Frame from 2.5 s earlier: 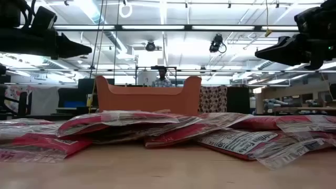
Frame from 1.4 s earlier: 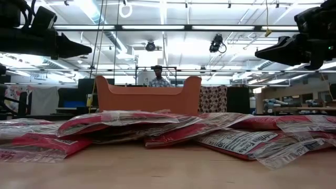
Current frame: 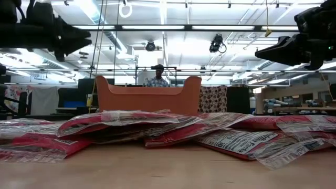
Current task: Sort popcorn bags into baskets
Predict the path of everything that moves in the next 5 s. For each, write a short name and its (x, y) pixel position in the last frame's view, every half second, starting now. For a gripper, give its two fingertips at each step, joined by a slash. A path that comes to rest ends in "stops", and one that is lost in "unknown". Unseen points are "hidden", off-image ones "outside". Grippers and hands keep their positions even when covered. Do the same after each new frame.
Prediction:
robot's left gripper: (93, 42)/(92, 34) (92, 38)/(91, 26) (90, 17)/(85, 3) outside outside (96, 12)/outside (122, 28)/outside (108, 73)/(100, 55) (94, 78)/(70, 85) (100, 85)/(77, 91) (116, 67)/(106, 48)
robot's right gripper: (256, 56)/(255, 55) (256, 56)/(255, 55) (257, 27)/(256, 30) (259, 30)/(258, 36) (257, 15)/(255, 23) (253, 16)/(252, 23) (248, 21)/(247, 28) (248, 25)/(247, 32) (249, 29)/(248, 35) (248, 29)/(248, 36) (246, 25)/(246, 32)

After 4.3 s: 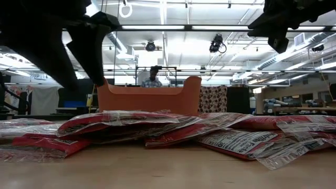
red popcorn bag: (118, 122) (118, 122) (118, 122) (118, 122) (118, 122) (118, 122) (119, 122) (121, 122) (127, 127) (150, 98) (153, 61)
red popcorn bag: (50, 142) (50, 142) (50, 142) (50, 142) (50, 142) (50, 142) (50, 142) (49, 142) (45, 143) stops
robot's left gripper: (99, 85)/(76, 92) (125, 67)/(106, 64) (69, 80)/(56, 62) (65, 40)/(70, 25) (87, 75)/(93, 68) (86, 101)/(93, 92) (98, 113)/(108, 100) (105, 131)/(116, 116) (107, 122)/(108, 120) (132, 56)/(132, 55) (150, 29)/(151, 29)
robot's right gripper: (248, 29)/(248, 35) (248, 29)/(248, 35) (245, 28)/(245, 34) (252, 22)/(251, 29) (255, 20)/(253, 28) (254, 21)/(252, 28) (252, 26)/(251, 33) (253, 25)/(252, 32) (254, 25)/(252, 32) (253, 24)/(251, 31) (251, 20)/(249, 27)

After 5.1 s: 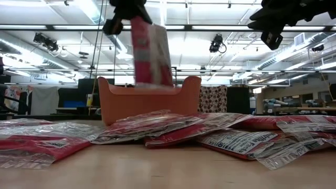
red popcorn bag: (152, 54) (161, 80) hidden hidden hidden hidden hidden hidden hidden hidden hidden
robot's left gripper: (153, 24)/(153, 24) (160, 57)/(161, 57) (149, 78)/(153, 75) (157, 54)/(165, 46) (126, 37)/(135, 19) (43, 63)/(53, 47) (85, 81)/(97, 69) (131, 79)/(143, 68) (145, 102)/(155, 95) (146, 108)/(153, 105) (146, 118)/(151, 114)
robot's right gripper: (250, 20)/(248, 27) (250, 19)/(248, 26) (248, 15)/(246, 22) (249, 17)/(247, 24) (255, 20)/(252, 27) (270, 11)/(266, 19) (268, 5)/(264, 13) (268, 5)/(264, 13) (267, 2)/(263, 10) stops

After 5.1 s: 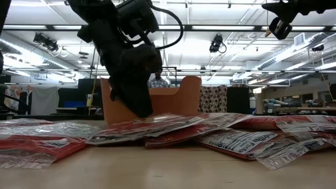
red popcorn bag: (144, 129) (149, 132) (152, 141) (152, 141) (152, 145) (152, 151) (165, 142) (175, 91) (158, 57) (165, 69) (171, 92)
red popcorn bag: (193, 128) (194, 128) (195, 128) (195, 128) (195, 128) (195, 128) (195, 128) (180, 130) (166, 130) stops
robot's left gripper: (146, 119)/(151, 115) (140, 122)/(142, 118) (137, 116)/(137, 116) (138, 112)/(143, 104) (136, 126)/(138, 116) (125, 128)/(125, 115) (128, 119)/(128, 119) (152, 39)/(152, 39) (162, 20)/(162, 20) (167, 42)/(167, 42) (158, 81)/(158, 81)
robot's right gripper: outside/(263, 7) outside/(262, 6) outside/(262, 6) outside/(262, 5) outside/(262, 3) outside/(261, 3) outside outside outside outside outside

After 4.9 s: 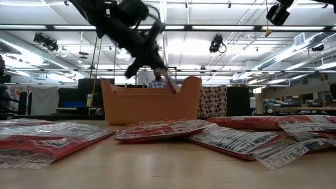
red popcorn bag: (166, 130) (166, 130) (166, 130) (166, 130) (166, 130) (166, 130) (163, 130) (163, 129) (181, 126) (198, 35) hidden
popcorn bag with nutrition label: (249, 144) (249, 144) (249, 144) (249, 144) (249, 144) (249, 144) (249, 143) (253, 143) (265, 148) (257, 146) (257, 146)
red popcorn bag: (278, 123) (278, 123) (278, 123) (278, 123) (278, 123) (278, 123) (280, 117) (283, 111) (286, 119) (274, 124) (274, 124)
robot's left gripper: (168, 71)/(168, 71) (146, 80)/(153, 74) (144, 51)/(150, 37) (93, 51)/(99, 33) (82, 67)/(83, 55) (113, 104)/(115, 97) (117, 133)/(120, 132) (124, 137)/(128, 136) (117, 102)/(119, 94) (126, 42)/(132, 22) (172, 3)/outside
robot's right gripper: outside outside (294, 3)/(287, 14) (310, 23)/(300, 35) (263, 39)/(257, 52) (196, 67)/(207, 87) (175, 106)/(191, 121) (163, 113)/(176, 128) (175, 113)/(177, 116) (190, 33)/(191, 37) outside

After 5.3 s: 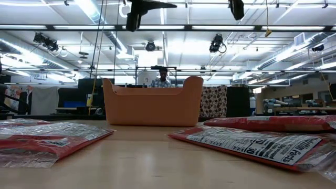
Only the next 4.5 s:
red popcorn bag: hidden (186, 1) (170, 32) (153, 64) (156, 80) hidden hidden hidden hidden hidden
robot's left gripper: (177, 5)/outside outside (163, 38)/(164, 35) (151, 63)/(152, 62) (153, 84)/(153, 84) (153, 89)/(150, 91) (153, 69)/(155, 68) (135, 48)/(140, 38) (101, 60)/(106, 46) (166, 80)/(179, 63)
robot's right gripper: outside outside (224, 3)/(226, 12) (227, 1)/(228, 11) (222, 14)/(224, 21) (217, 21)/(220, 28) (221, 20)/(222, 27) (233, 20)/(231, 28) (238, 22)/(235, 31) (292, 76)/(285, 87)

